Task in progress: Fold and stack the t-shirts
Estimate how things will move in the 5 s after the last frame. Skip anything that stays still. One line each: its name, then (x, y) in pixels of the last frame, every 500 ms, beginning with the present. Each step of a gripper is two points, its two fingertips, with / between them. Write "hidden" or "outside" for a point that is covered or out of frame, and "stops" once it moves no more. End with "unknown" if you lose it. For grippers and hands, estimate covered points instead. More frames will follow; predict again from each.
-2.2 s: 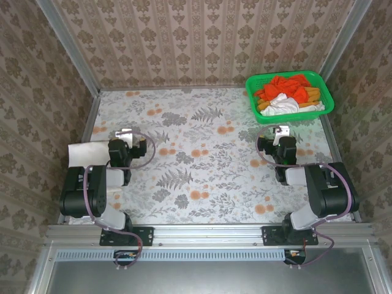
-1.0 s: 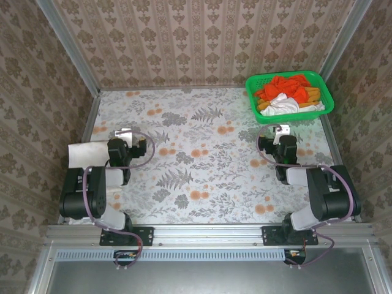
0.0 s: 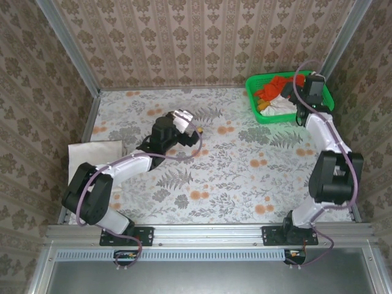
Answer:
yellow-orange t-shirt: (289, 99) (288, 98) (286, 97) (284, 96) (282, 93) (281, 99) (282, 102) (281, 105) (279, 100) (261, 93) (238, 118)
red-orange t-shirt: (284, 88) (282, 88) (281, 88) (279, 85) (276, 74) (270, 75) (272, 87) (274, 94) stops
crumpled white t-shirt: (288, 106) (287, 105) (286, 104) (286, 105) (287, 110) (295, 127) stops
robot's left gripper: (180, 115)/(199, 128) (197, 124)/(213, 139) (197, 126)/(214, 141) (194, 126)/(211, 140) (187, 123)/(205, 134) (180, 122)/(199, 130) (179, 122)/(198, 129) (179, 124)/(197, 131) (180, 124)/(199, 131) (184, 118)/(202, 125) (183, 111)/(201, 121)
robot's right gripper: (289, 88)/(309, 98) (300, 91)/(315, 102) (303, 98)/(303, 98) (303, 80)/(303, 80) (289, 60)/(289, 60) (283, 59)/(283, 59) (296, 62)/(298, 63) (284, 90)/(302, 97) (290, 89)/(290, 89) (277, 48)/(277, 48) (230, 70)/(243, 65)

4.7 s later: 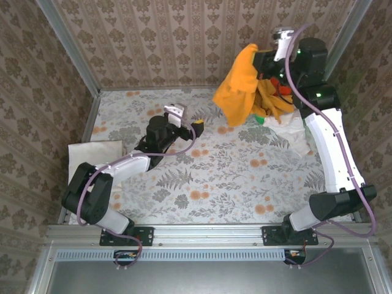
yellow-orange t-shirt: (250, 90) (230, 137) (230, 137) (230, 137) (231, 136) (230, 137) (225, 138) (211, 136) (204, 134) stops
crumpled white t-shirt: (295, 127) (298, 126) (298, 123) (299, 120) (300, 105) (297, 94) (287, 92) (290, 94) stops
robot's left gripper: (183, 112)/(202, 120) (187, 112)/(204, 121) (210, 123)/(225, 132) (209, 134)/(224, 143) (209, 135)/(222, 142) (215, 138)/(215, 138) (209, 135)/(209, 135) (191, 122)/(191, 122) (160, 135)/(180, 134) (165, 160)/(178, 156) (166, 152)/(166, 152)
robot's right gripper: (255, 54)/(255, 53) (245, 82)/(265, 82) (293, 117)/(304, 129) (295, 128)/(296, 129) (304, 107)/(304, 107) (312, 55)/(312, 55) (276, 55)/(296, 61) (259, 89)/(279, 93) (229, 130)/(245, 132) (231, 142)/(241, 144) (237, 134)/(237, 134)

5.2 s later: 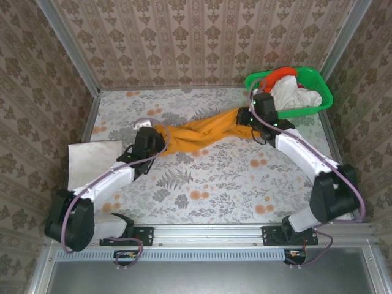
yellow-orange t-shirt: (204, 130) (216, 101) (209, 110) (181, 96) (195, 142) (195, 141) (194, 135) (193, 130) (191, 120) (186, 94) (185, 89)
robot's left gripper: (158, 137)/(158, 137) (133, 99)/(133, 99) (131, 99)/(131, 99) (123, 101)/(124, 100) (126, 137)/(146, 129) (150, 156)/(162, 147) (155, 155)/(161, 147) (156, 138)/(156, 138) (129, 107)/(129, 107) (120, 79)/(120, 79) (107, 78)/(107, 78)
robot's right gripper: (241, 113)/(241, 113) (263, 72)/(263, 72) (237, 70)/(237, 70) (230, 76)/(230, 76) (229, 110)/(229, 110) (233, 107)/(233, 107) (235, 108)/(235, 108) (237, 105)/(237, 105) (252, 83)/(252, 83) (240, 50)/(240, 50) (240, 60)/(240, 60)

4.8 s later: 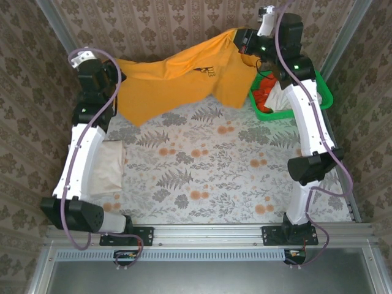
yellow-orange t-shirt: (183, 78) (187, 105) (190, 127) (190, 127) (189, 127) (189, 127) (188, 125) stops
red-orange t-shirt: (274, 88) (274, 88) (274, 88) (274, 88) (274, 88) (274, 88) (276, 86) (274, 86) (261, 89) (261, 89) (272, 86)
crumpled white t-shirt: (291, 96) (291, 96) (291, 96) (291, 96) (291, 96) (291, 95) (294, 94) (293, 95) (282, 100) (281, 100) (288, 97)
green plastic basket: (288, 93) (288, 93) (288, 93) (288, 93) (288, 93) (289, 93) (290, 92) (288, 93) (278, 94) (281, 95) (289, 96)
robot's left gripper: (110, 63)/(110, 63) (131, 122)/(131, 122) (128, 154)/(141, 143) (115, 165)/(131, 150) (114, 170)/(129, 154) (113, 171)/(128, 155) (111, 171)/(125, 154) (114, 170)/(127, 153) (127, 172)/(140, 159) stops
robot's right gripper: (234, 34)/(234, 34) (239, 94)/(255, 100) (231, 144)/(246, 148) (229, 155)/(234, 157) (235, 129)/(236, 129) (239, 139)/(244, 141) (244, 111)/(244, 111) (240, 97)/(254, 102) (229, 121)/(240, 123) (242, 115)/(253, 118) (244, 110)/(257, 110)

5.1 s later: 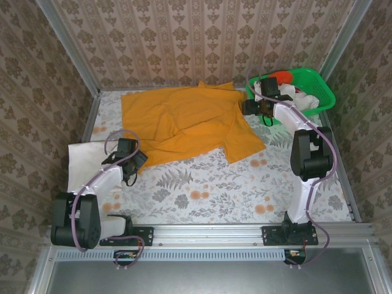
yellow-orange t-shirt: (187, 123) (187, 123) (187, 123) (187, 123) (187, 123) (187, 123) (188, 124) (190, 126) (193, 128) stops
robot's left gripper: (128, 172)/(140, 158) (128, 172)/(140, 158) (128, 171)/(140, 157) (127, 167)/(140, 154) (127, 168)/(140, 154) (130, 168)/(141, 157) (133, 161)/(140, 154) (138, 155)/(138, 154) (132, 150)/(139, 144) (131, 167)/(144, 153) (135, 180)/(145, 166)
robot's right gripper: (246, 109)/(258, 109) (248, 109)/(261, 108) (252, 110)/(259, 109) (254, 101)/(257, 101) (243, 104)/(259, 103) (220, 144)/(232, 140) (227, 153)/(227, 153) (232, 160)/(232, 160) (236, 170)/(239, 170) (243, 143)/(257, 147) (255, 136)/(263, 138)

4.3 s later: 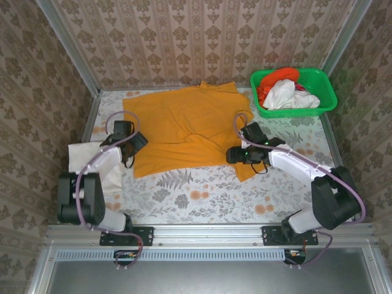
yellow-orange t-shirt: (194, 130) (195, 130) (195, 130) (196, 130) (197, 131) (197, 131) (197, 131) (197, 131) (198, 128) (198, 114) (194, 104)
robot's left gripper: (128, 154)/(141, 142) (134, 180)/(145, 165) (135, 181)/(144, 166) (135, 180)/(144, 166) (135, 180)/(144, 166) (135, 180)/(143, 166) (135, 179)/(143, 166) (136, 175)/(140, 168) (135, 165)/(135, 165) (107, 108)/(107, 108) (90, 61)/(90, 61)
robot's right gripper: (230, 158)/(244, 158) (253, 132)/(263, 135) (256, 144)/(260, 145) (263, 159)/(263, 159) (257, 148)/(267, 152) (256, 152)/(264, 155) (259, 160)/(259, 160) (259, 159)/(259, 159) (261, 148)/(261, 148) (287, 92)/(287, 92) (295, 39)/(295, 39)

